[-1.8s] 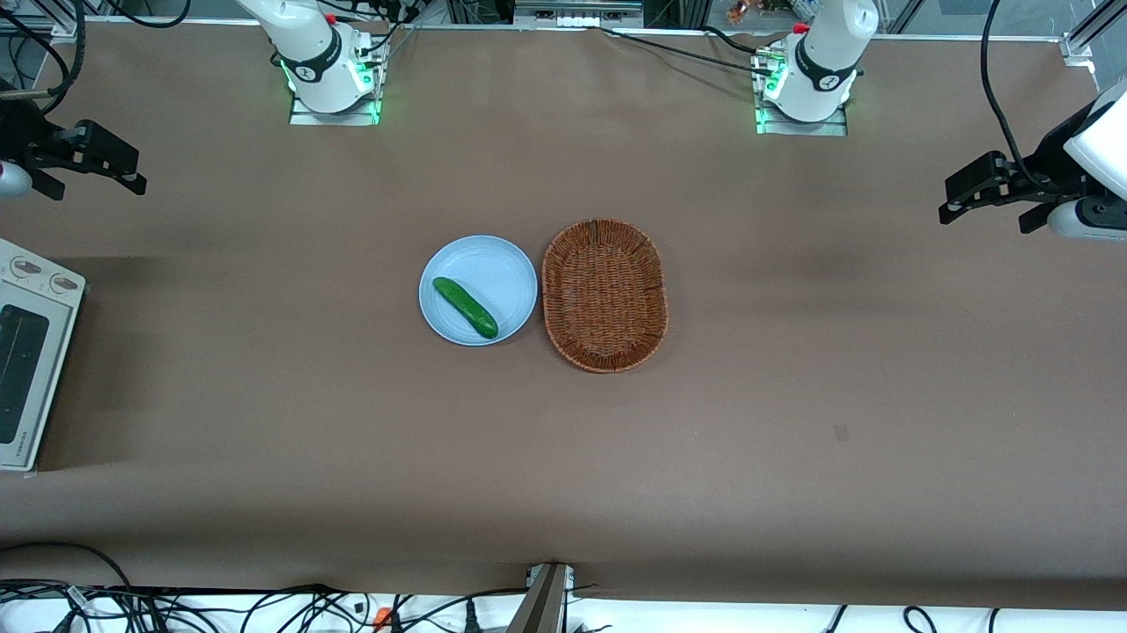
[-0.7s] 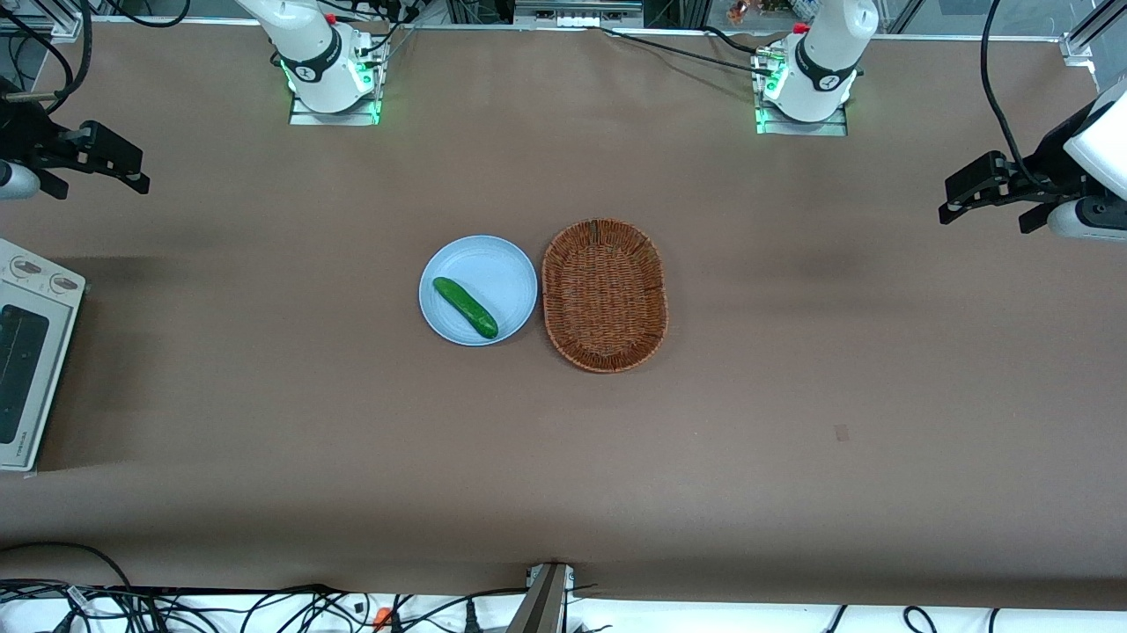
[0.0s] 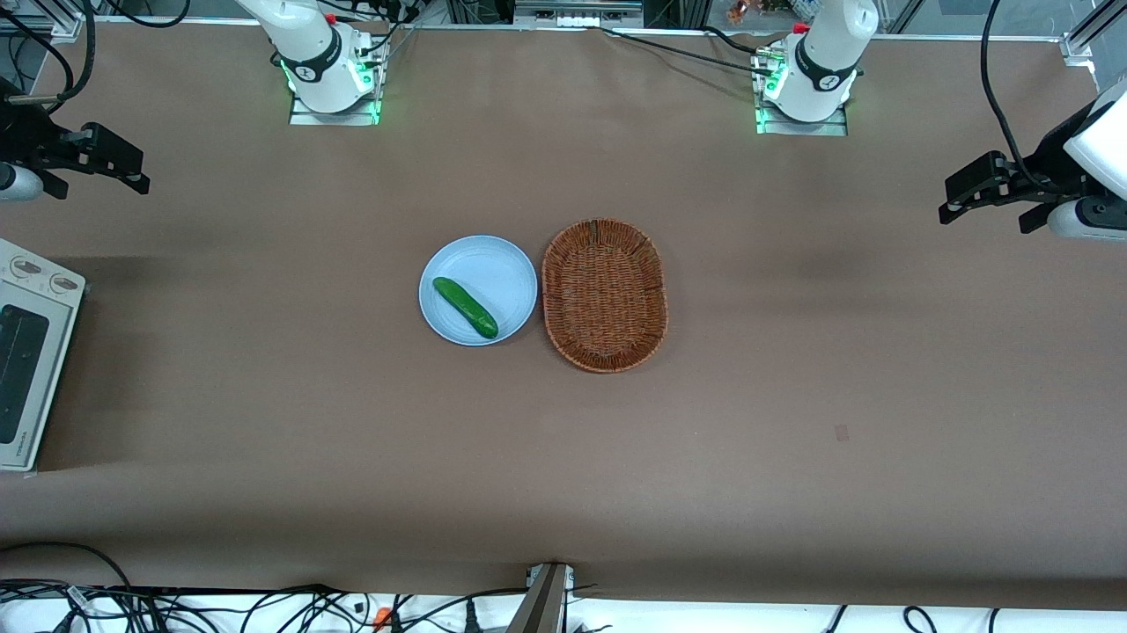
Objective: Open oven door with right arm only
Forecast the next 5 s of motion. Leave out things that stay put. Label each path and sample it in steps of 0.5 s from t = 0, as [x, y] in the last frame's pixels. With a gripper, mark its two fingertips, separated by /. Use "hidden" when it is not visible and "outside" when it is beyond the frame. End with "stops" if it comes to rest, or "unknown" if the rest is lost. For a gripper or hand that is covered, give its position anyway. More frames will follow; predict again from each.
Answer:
left gripper: [146, 192]/[63, 197] [143, 193]/[58, 197] [148, 210]/[73, 214] [158, 235]/[94, 242] [131, 255]/[71, 262] [101, 275]/[45, 282] [63, 313]/[18, 318] [37, 326]/[10, 338] [18, 335]/[4, 351] [9, 336]/[2, 355] [6, 339]/[2, 357]

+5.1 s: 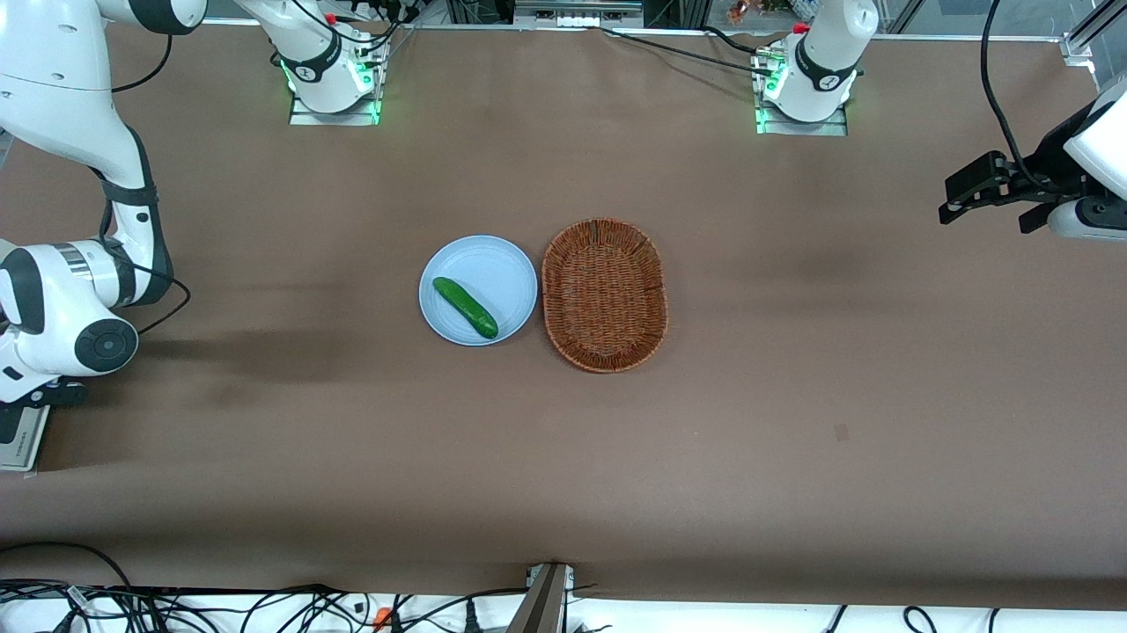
toaster oven door: [18, 375] [18, 375] [18, 375] [18, 375] [20, 374] [30, 373] [62, 375] [89, 385] stops
left gripper: [5, 339]/[2, 357] [4, 342]/[2, 354] [3, 343]/[2, 352] [3, 343]/[2, 352] [6, 339]/[4, 350] [19, 338]/[16, 348] [83, 345]/[79, 357] [125, 358]/[121, 370] [205, 354]/[144, 356] [210, 298]/[131, 296] [214, 219]/[137, 216]

